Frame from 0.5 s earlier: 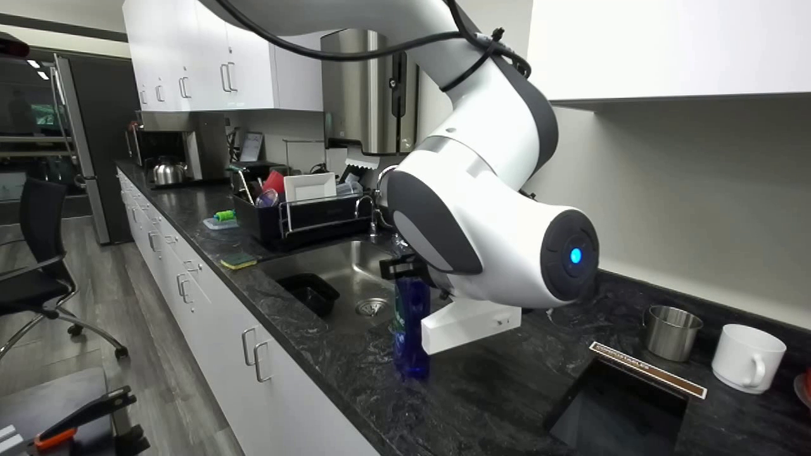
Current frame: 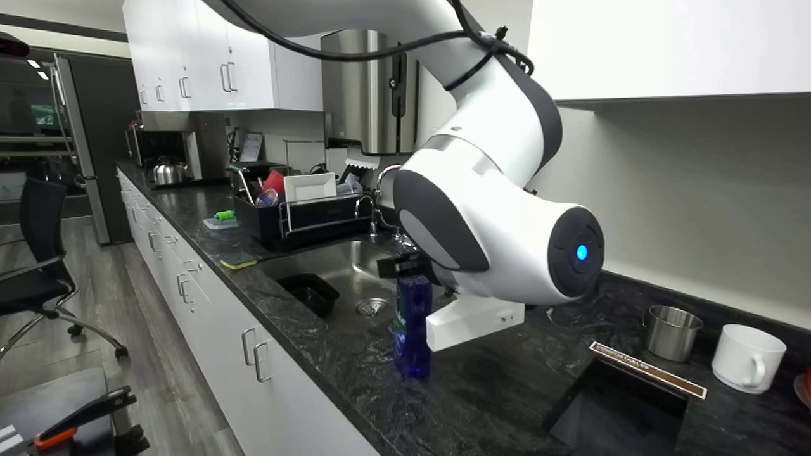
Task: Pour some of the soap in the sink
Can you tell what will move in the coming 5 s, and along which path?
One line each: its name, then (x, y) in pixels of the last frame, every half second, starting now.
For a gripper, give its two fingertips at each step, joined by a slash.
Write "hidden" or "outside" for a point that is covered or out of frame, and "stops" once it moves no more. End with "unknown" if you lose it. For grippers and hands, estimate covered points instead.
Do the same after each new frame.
gripper: (435, 255)/(389, 265) (436, 255)/(390, 265) (441, 258)/(395, 269) (446, 261)/(399, 272) (456, 268)/(406, 279) (463, 276)/(412, 287) (466, 286)/(413, 299) (464, 285)/(410, 301) (461, 286)/(405, 304) (443, 280)/(386, 300) (394, 257)/(333, 278)

